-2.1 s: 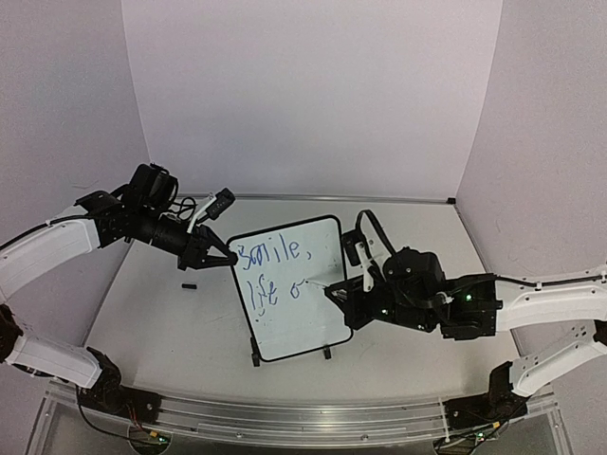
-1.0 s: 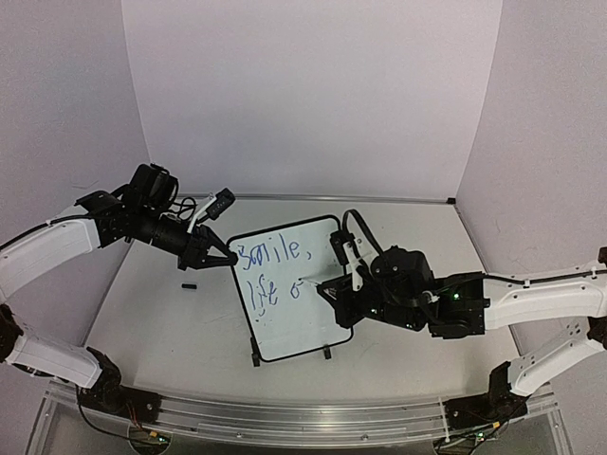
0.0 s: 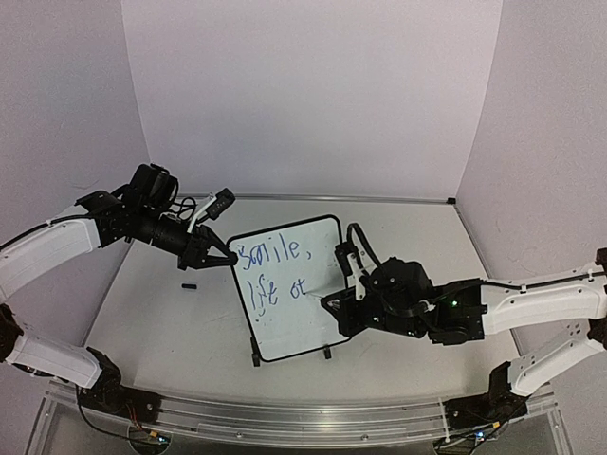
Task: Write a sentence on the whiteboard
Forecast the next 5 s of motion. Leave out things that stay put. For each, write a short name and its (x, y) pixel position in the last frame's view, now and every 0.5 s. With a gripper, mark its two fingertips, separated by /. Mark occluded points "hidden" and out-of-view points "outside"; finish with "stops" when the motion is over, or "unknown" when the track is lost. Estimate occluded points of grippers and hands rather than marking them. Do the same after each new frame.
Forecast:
white marker: (323, 300) (326, 287) (325, 278) (326, 285) (328, 296) (329, 296) (330, 287) (333, 285) (336, 291) stops
right gripper: (322, 299)/(321, 303) (323, 286)/(322, 291) (323, 277)/(322, 282) (323, 283)/(323, 288) (325, 294)/(325, 299) (326, 294)/(325, 299) (328, 286)/(327, 291) (330, 283)/(329, 288) (334, 289)/(334, 294) stops

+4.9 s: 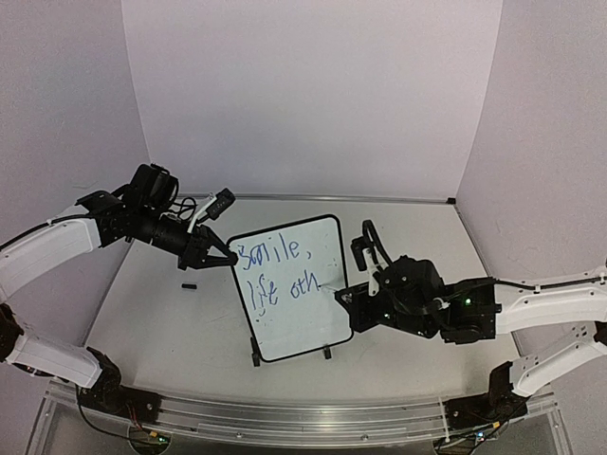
white marker: (338, 293) (344, 285) (340, 283) (340, 291) (344, 289) (348, 284) (346, 281) (348, 286) (349, 290) (349, 288) (348, 282)
right gripper: (335, 291)/(335, 296) (341, 283)/(341, 288) (339, 282)/(338, 287) (337, 289)/(336, 294) (341, 287)/(341, 292) (346, 282)/(346, 286) (343, 279)/(343, 284) (345, 284)/(344, 288) (346, 288)/(346, 293) (346, 287)/(346, 292) (345, 282)/(345, 286)

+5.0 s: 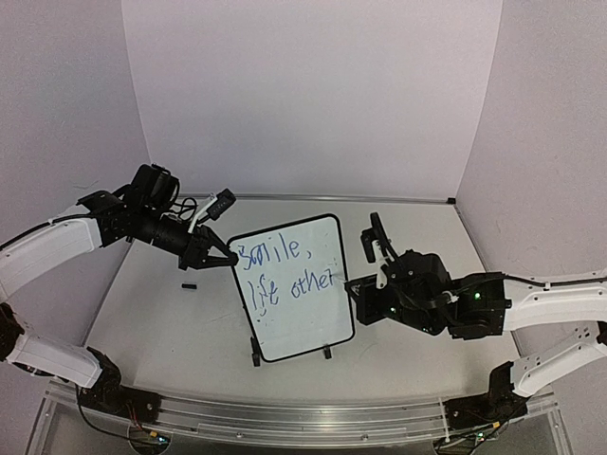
black-framed whiteboard: (293, 285) (294, 285) (294, 285) (294, 285) (295, 285) (297, 283) (294, 280) (291, 275) (287, 267) (283, 270) (279, 271)
white marker: (348, 282) (350, 280) (352, 283) (353, 291) (356, 287) (366, 273) (364, 274) (361, 278) stops
left gripper: (237, 257)/(237, 262) (237, 257)/(237, 262) (237, 257)/(237, 263) (237, 257)/(237, 263) (238, 255)/(238, 260) (242, 248)/(242, 254) (243, 242)/(243, 248) (242, 235)/(242, 240) (239, 230)/(239, 236) (232, 240)/(232, 246) (226, 243)/(226, 249)
right gripper: (345, 282)/(345, 286) (347, 278)/(347, 283) (349, 281)/(349, 286) (350, 289)/(350, 293) (353, 286)/(353, 291) (364, 270)/(363, 276) (361, 272)/(360, 277) (358, 276)/(357, 281) stops

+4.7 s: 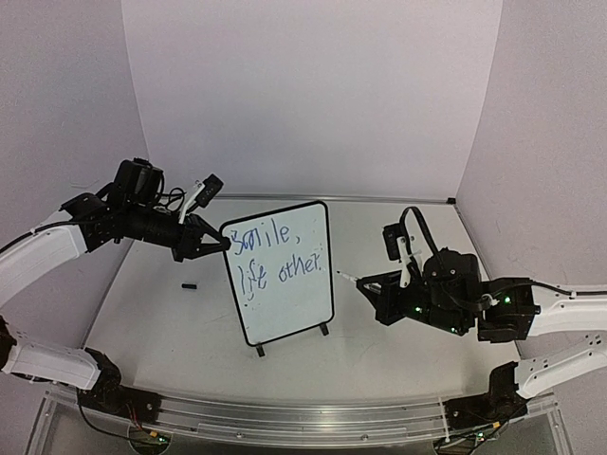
white marker: (359, 282) (358, 282) (360, 283) (381, 283) (389, 282) (389, 282) (391, 284) (394, 285) (395, 285) (397, 285) (397, 278)
dark marker cap: (189, 286) (189, 286) (189, 286) (189, 286) (189, 286) (189, 287) (188, 294) (188, 299) (189, 299) (189, 298) (185, 296)
left gripper: (230, 241)/(230, 246) (223, 245)/(223, 251) (213, 250)/(213, 256) (201, 260)/(201, 264) (208, 264)/(208, 268) (213, 271)/(213, 275) (206, 284)/(206, 288) (200, 296)/(199, 300) (194, 297)/(191, 300) (192, 295)/(188, 298) (187, 294)/(185, 297)
right gripper: (358, 279)/(357, 284) (357, 280)/(356, 285) (358, 281)/(357, 286) (378, 280)/(378, 285) (386, 279)/(385, 284) (386, 280)/(385, 284) (388, 281)/(387, 285) (391, 283)/(390, 288) (392, 283)/(391, 288) (394, 282)/(393, 287) (393, 276)/(392, 281)

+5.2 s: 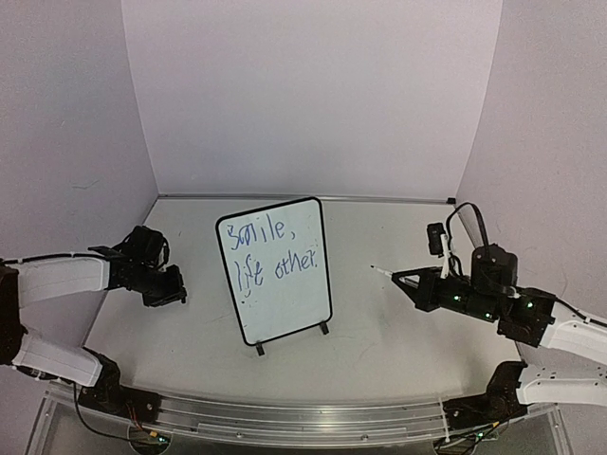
white marker: (396, 276) (348, 301) (241, 307) (218, 299) (200, 291) (186, 284) (185, 282) (185, 281) (181, 278) (175, 276) (169, 274)
dark marker cap: (183, 296) (178, 274) (177, 266) (175, 263) (174, 261) (173, 260) (174, 262) (174, 263) (173, 263) (168, 261) (162, 258)
left gripper: (185, 293)/(184, 297) (179, 271)/(178, 275) (177, 263)/(177, 267) (176, 261)/(176, 264) (174, 258)/(175, 262) (173, 257)/(174, 261) (174, 259)/(175, 263) (174, 260)/(175, 264) (174, 260)/(174, 265) (169, 258)/(169, 263) (162, 255)/(163, 260)
right gripper: (393, 274)/(392, 279) (346, 298)/(344, 304) (241, 303)/(238, 309) (219, 296)/(215, 301) (202, 289)/(198, 293) (189, 283)/(185, 286) (188, 281)/(183, 283) (188, 280)/(183, 282) (184, 277)/(179, 280) (177, 276)/(173, 279) (171, 274)/(167, 277)

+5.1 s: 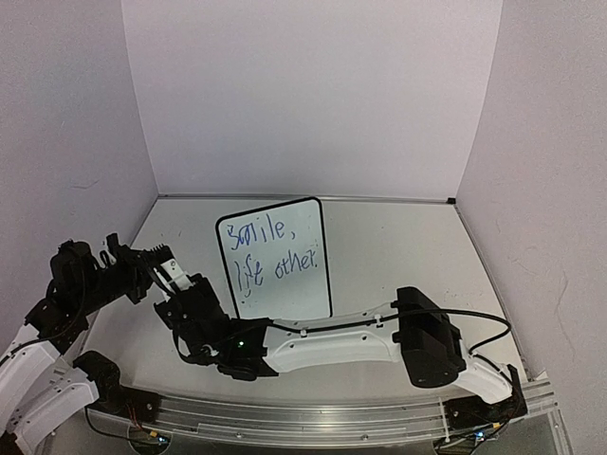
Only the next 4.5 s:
white marker: (167, 274) (170, 279) (178, 282) (179, 277) (178, 273) (177, 274) (174, 273) (169, 271) (164, 269) (161, 267)
dark marker cap: (160, 257) (162, 260) (173, 265) (171, 260) (167, 255) (167, 256) (165, 255) (160, 253) (156, 251) (153, 249)
left gripper: (160, 254)/(161, 259) (162, 258)/(163, 262) (167, 242)/(159, 263) (170, 241)/(161, 265) (172, 237)/(164, 259) (171, 242)/(168, 253) (170, 244)/(168, 252) (165, 243)/(163, 251) (161, 242)/(159, 249) (157, 241)/(156, 248)
right gripper: (170, 274)/(165, 277) (172, 279)/(168, 282) (181, 282)/(176, 285) (182, 277)/(177, 280) (181, 273)/(176, 275) (180, 274)/(175, 277) (176, 273)/(172, 275) (172, 271)/(167, 273) (167, 269)/(162, 271) (164, 267)/(159, 270)

